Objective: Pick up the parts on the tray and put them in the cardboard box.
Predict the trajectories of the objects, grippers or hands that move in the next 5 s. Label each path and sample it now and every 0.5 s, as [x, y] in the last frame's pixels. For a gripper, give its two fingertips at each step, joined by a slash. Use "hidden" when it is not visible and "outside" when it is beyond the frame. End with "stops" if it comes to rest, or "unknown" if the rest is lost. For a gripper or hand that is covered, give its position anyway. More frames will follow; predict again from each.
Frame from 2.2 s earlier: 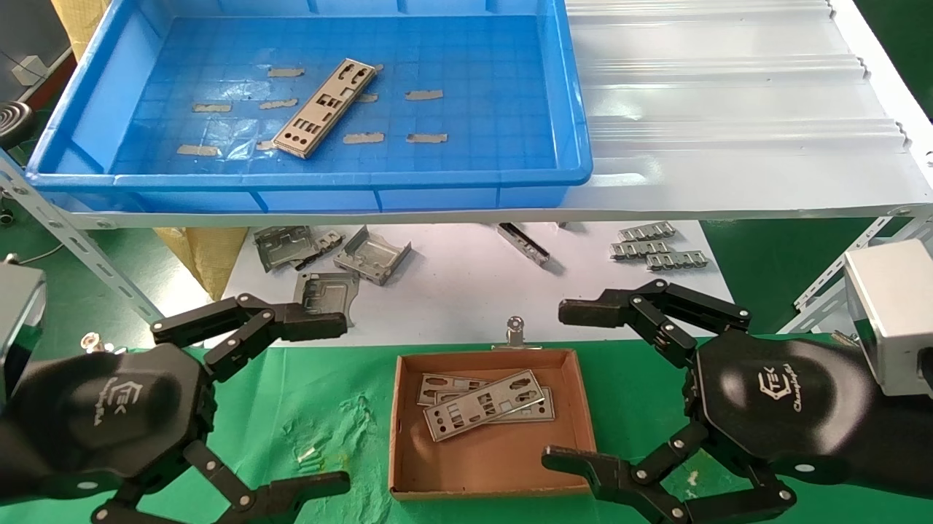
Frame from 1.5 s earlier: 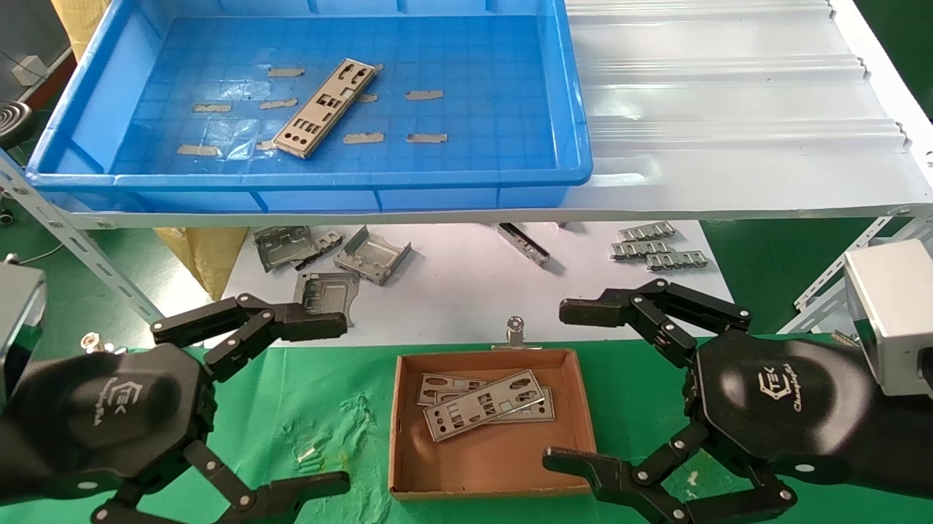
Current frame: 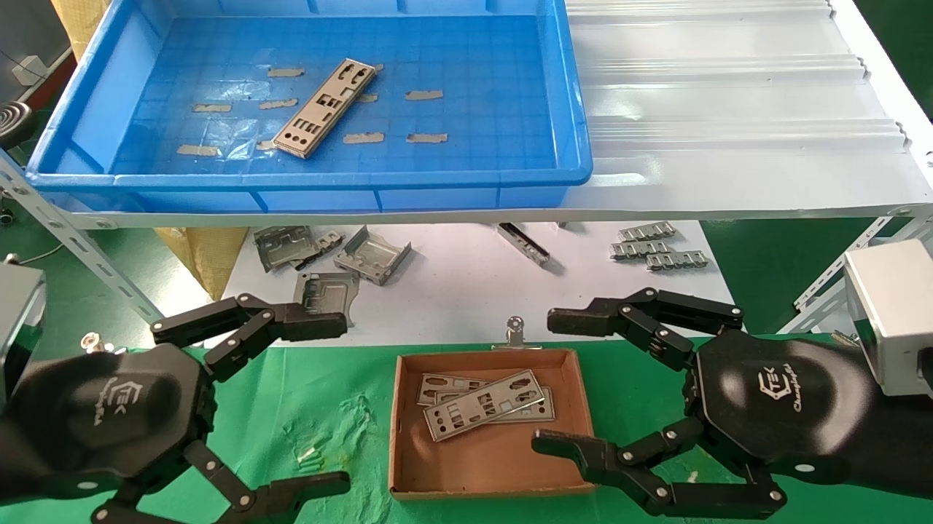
robot's left gripper: [327, 468]/[327, 341] [327, 468]/[327, 341] [327, 468]/[327, 341] [333, 417]/[326, 301] [351, 181]/[321, 113] [375, 108]/[336, 62] [372, 106]/[331, 65] [362, 115]/[321, 79] [359, 100]/[319, 68] [361, 103]/[335, 82] [346, 88]/[328, 74]
robot's right gripper: [594, 436]/[598, 337] [583, 410]/[586, 354] [579, 388]/[580, 372] [579, 383]/[579, 377] [579, 383]/[579, 377] [579, 383]/[579, 377] [579, 392]/[581, 369] [585, 417]/[589, 349] [597, 441]/[601, 334] [602, 448]/[606, 330] [602, 448]/[606, 330]

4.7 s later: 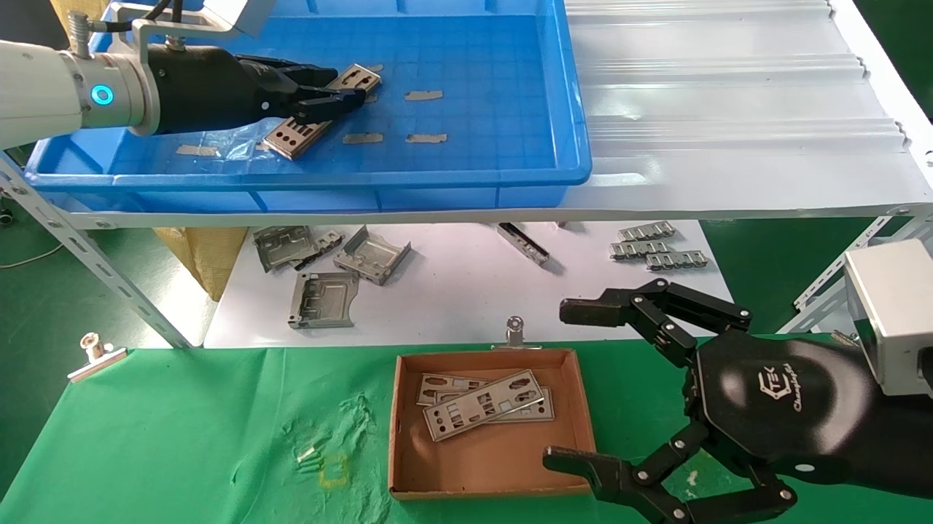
metal I/O shield plate: [322, 111] [299, 90] [281, 60] [303, 75] [317, 85] [316, 87] [313, 89] stops
metal I/O shield plate: [324, 114] [300, 93] [283, 63] [305, 78] [318, 88] [316, 90] [313, 92] stops
robot's left gripper: [358, 102]/[338, 86] [334, 72]/[315, 58] [326, 51]/[306, 37] [349, 62]/[330, 48] [352, 67]/[325, 47] [350, 70]/[314, 46] [347, 66]/[321, 49] [341, 54]/[332, 48] [336, 58]/[327, 53] [332, 75]/[307, 59] [338, 88]/[303, 65]

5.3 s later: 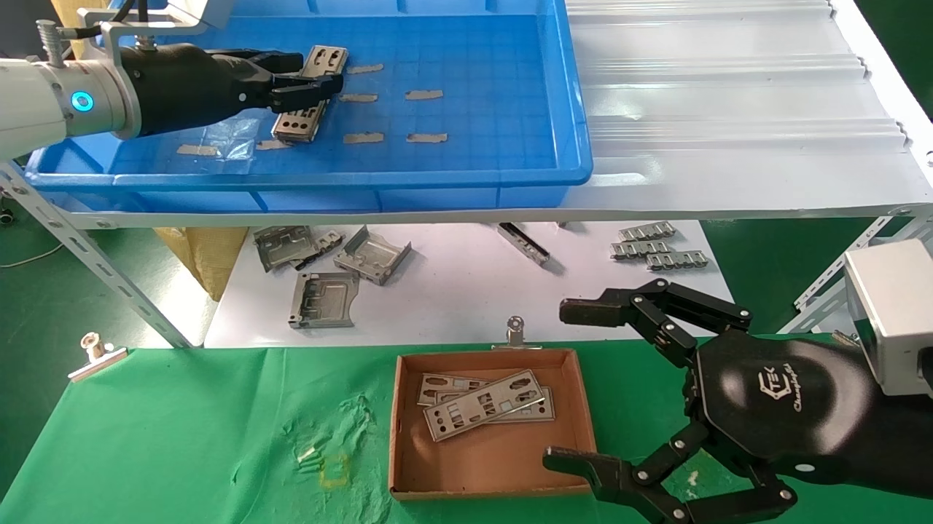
metal I/O shield plate: [309, 92] [308, 87] [344, 39] [410, 125] [440, 304] [470, 404] [481, 405] stops
robot's left gripper: [337, 87]/[306, 67] [334, 69]/[314, 56] [369, 36]/[352, 21] [416, 118]/[407, 90] [433, 363]/[434, 328] [490, 409]/[488, 383] [500, 410]/[497, 385] [503, 404]/[499, 368] [481, 427]/[475, 363] [469, 418]/[458, 344] [438, 398]/[424, 320]

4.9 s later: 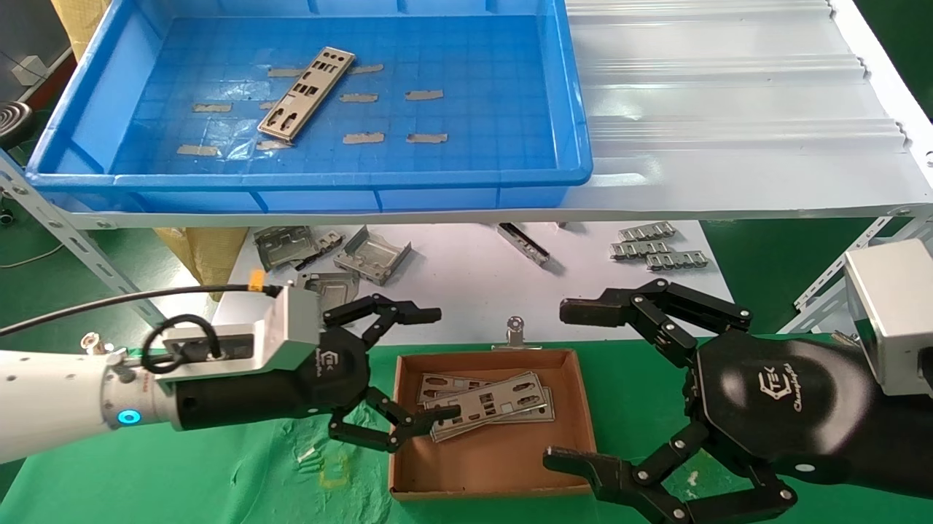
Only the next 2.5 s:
robot's left gripper: [446, 401]/[432, 324] [406, 395]/[392, 309] [360, 420]/[351, 315] [325, 475]/[326, 345] stops

